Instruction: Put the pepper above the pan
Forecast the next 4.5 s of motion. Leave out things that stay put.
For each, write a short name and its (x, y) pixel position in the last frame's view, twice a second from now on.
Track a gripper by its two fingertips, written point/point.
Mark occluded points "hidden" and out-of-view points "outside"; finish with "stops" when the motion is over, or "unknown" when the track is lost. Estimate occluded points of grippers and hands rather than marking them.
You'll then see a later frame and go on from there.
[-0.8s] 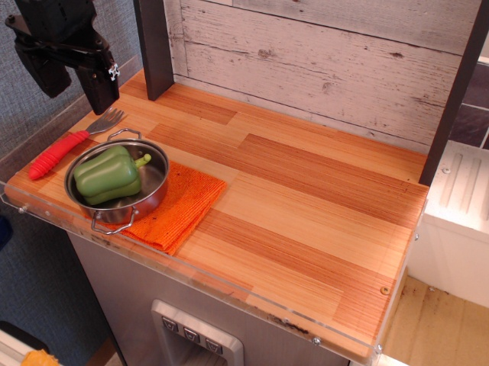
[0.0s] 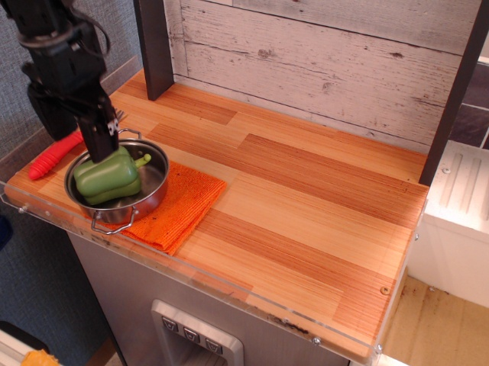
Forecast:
green bell pepper: (109, 175) (109, 175) (109, 178) (117, 149) (125, 119) (132, 90) (140, 95) (149, 110) (153, 113) (154, 114)
black robot gripper: (65, 136)/(105, 157) (76, 154)/(108, 181) (87, 168)/(121, 196) (96, 142)/(132, 165) (104, 116)/(144, 134) (113, 91)/(155, 102) (120, 95)/(162, 107) (127, 108)/(168, 121) (113, 60)/(160, 70) (104, 53)/(156, 63)

